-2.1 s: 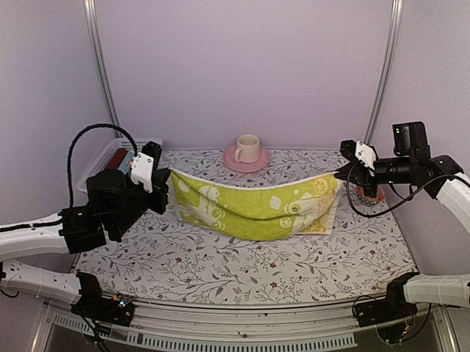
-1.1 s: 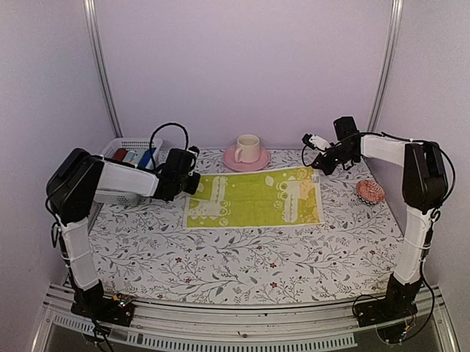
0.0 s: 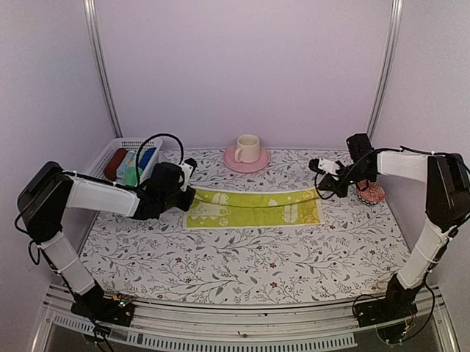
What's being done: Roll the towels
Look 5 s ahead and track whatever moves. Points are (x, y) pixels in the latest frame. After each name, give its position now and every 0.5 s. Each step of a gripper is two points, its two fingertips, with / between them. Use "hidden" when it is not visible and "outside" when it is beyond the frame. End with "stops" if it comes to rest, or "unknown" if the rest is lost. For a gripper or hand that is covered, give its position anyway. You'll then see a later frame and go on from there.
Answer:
robot's left gripper: (188, 189)/(188, 189) (186, 202)/(186, 202) (186, 206)/(186, 206) (186, 213)/(186, 213) (183, 217)/(188, 220) (180, 206)/(189, 210) (184, 201)/(191, 204) (191, 209)/(197, 212) (192, 213)/(197, 217) (189, 214)/(195, 218) (187, 211)/(194, 215)
robot's right gripper: (320, 187)/(320, 187) (322, 200)/(322, 199) (323, 203)/(323, 203) (322, 212)/(322, 211) (324, 220)/(324, 214) (327, 221)/(327, 206) (319, 200)/(323, 193) (323, 208)/(327, 204) (322, 205)/(322, 205) (322, 206)/(322, 205) (323, 204)/(328, 200)

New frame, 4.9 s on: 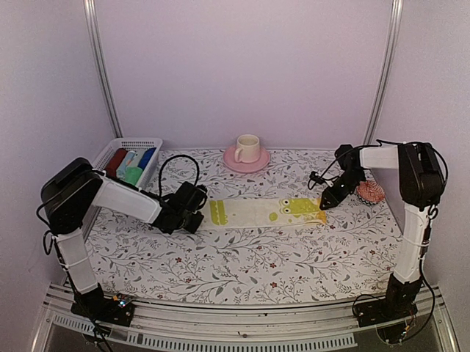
robot's left gripper: (188, 213)/(194, 217) (192, 195)/(197, 197) (197, 204)/(197, 204) (197, 203)/(197, 203) (185, 202)/(192, 204) (195, 194)/(200, 196) (193, 216)/(196, 217) (191, 214)/(198, 218) (203, 181)/(213, 185) (257, 193)/(257, 193) (255, 196)/(255, 196)
robot's right gripper: (322, 208)/(326, 204) (316, 185)/(317, 184) (304, 194)/(304, 194) (309, 201)/(309, 201) (312, 190)/(313, 189) (315, 211)/(315, 211) (319, 218)/(319, 218) (320, 215)/(323, 212) (321, 181)/(337, 166) (314, 177)/(330, 165) (314, 182)/(330, 169)

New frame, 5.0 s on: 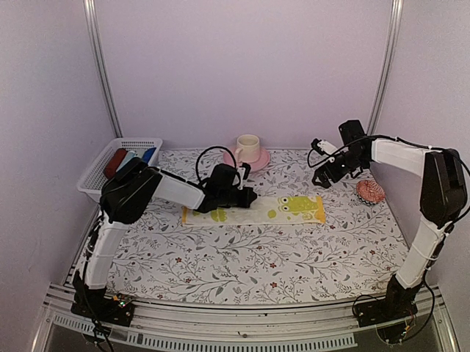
green and white patterned towel: (253, 211) (253, 211) (253, 211) (253, 211) (253, 211) (272, 209) (277, 204) (274, 201) (269, 203) stops
robot's left gripper: (255, 196)/(255, 196) (254, 194)/(257, 194) (237, 156)/(250, 157) (196, 179)/(211, 182) (165, 168)/(182, 170) (157, 178)/(174, 180) (156, 183)/(173, 185) (158, 188)/(175, 190) (159, 191)/(176, 193) (161, 194)/(179, 197) (163, 195)/(180, 197)
robot's right gripper: (314, 182)/(330, 169) (313, 183)/(329, 172) (322, 202)/(335, 199) (312, 210)/(322, 208) (314, 210)/(315, 210) (330, 208)/(331, 208) (339, 172)/(339, 172) (291, 184)/(292, 184) (275, 191)/(276, 191) (272, 189)/(272, 188) (268, 196)/(268, 196)

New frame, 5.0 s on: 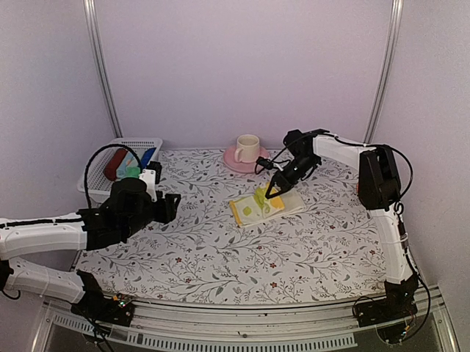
robot's left gripper: (163, 195)/(180, 197) (164, 195)/(181, 198) (166, 195)/(183, 198) (167, 198)/(184, 201) (173, 203)/(190, 206) (233, 184)/(239, 185) (253, 200)/(253, 200) (238, 205)/(238, 205) (237, 197)/(243, 197) (244, 198)/(247, 198) (238, 200)/(242, 201)
robot's right gripper: (268, 197)/(268, 197) (266, 196)/(266, 196) (266, 194)/(266, 194) (259, 202)/(261, 200) (251, 204)/(253, 201) (270, 198)/(273, 197) (284, 190)/(286, 190) (284, 197)/(287, 197) (283, 192)/(286, 192) (279, 179)/(282, 178) (281, 189)/(284, 189)

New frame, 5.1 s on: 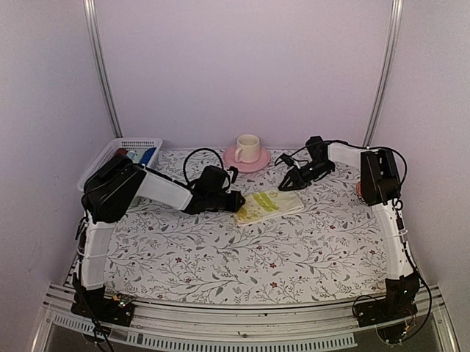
green and white patterned towel: (267, 205) (267, 205) (267, 205) (267, 205) (267, 205) (267, 205) (267, 205) (267, 210) (268, 219) (268, 219) (270, 216)
robot's left gripper: (237, 200)/(243, 201) (237, 187)/(249, 188) (241, 214)/(246, 215) (241, 219)/(244, 219) (236, 211)/(250, 213) (217, 195)/(239, 200) (190, 212)/(214, 218) (180, 213)/(204, 219) stops
robot's right gripper: (281, 189)/(284, 189) (287, 173)/(291, 172) (290, 198)/(292, 198) (293, 207)/(296, 207) (294, 197)/(300, 195) (297, 189)/(312, 175) (295, 200)/(308, 183) (296, 216)/(307, 195) (283, 211)/(291, 188) (258, 195)/(267, 173) (252, 200)/(263, 180)

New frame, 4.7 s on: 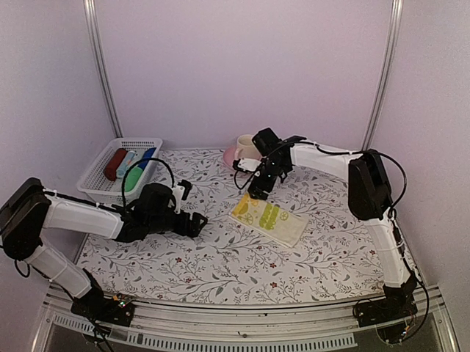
green and white patterned towel: (268, 219) (272, 212) (277, 205) (281, 199) (281, 199) (281, 199) (281, 199) (280, 201) (279, 205) (277, 210) (278, 210)
robot's left gripper: (183, 213)/(206, 221) (183, 213)/(206, 220) (183, 211)/(206, 220) (204, 204)/(222, 226) (245, 195)/(252, 225) (266, 215)/(264, 234) (269, 211)/(267, 226) (267, 219)/(267, 222) (265, 229)/(265, 229) (261, 234)/(261, 235) (265, 229)/(265, 231)
robot's right gripper: (253, 197)/(263, 176) (254, 198)/(265, 178) (284, 183)/(301, 168) (290, 164)/(307, 147) (305, 202)/(312, 173) (303, 200)/(310, 170) (304, 197)/(311, 167) (306, 203)/(312, 172) (308, 235)/(305, 203) (305, 248)/(300, 221) (296, 247)/(292, 222)

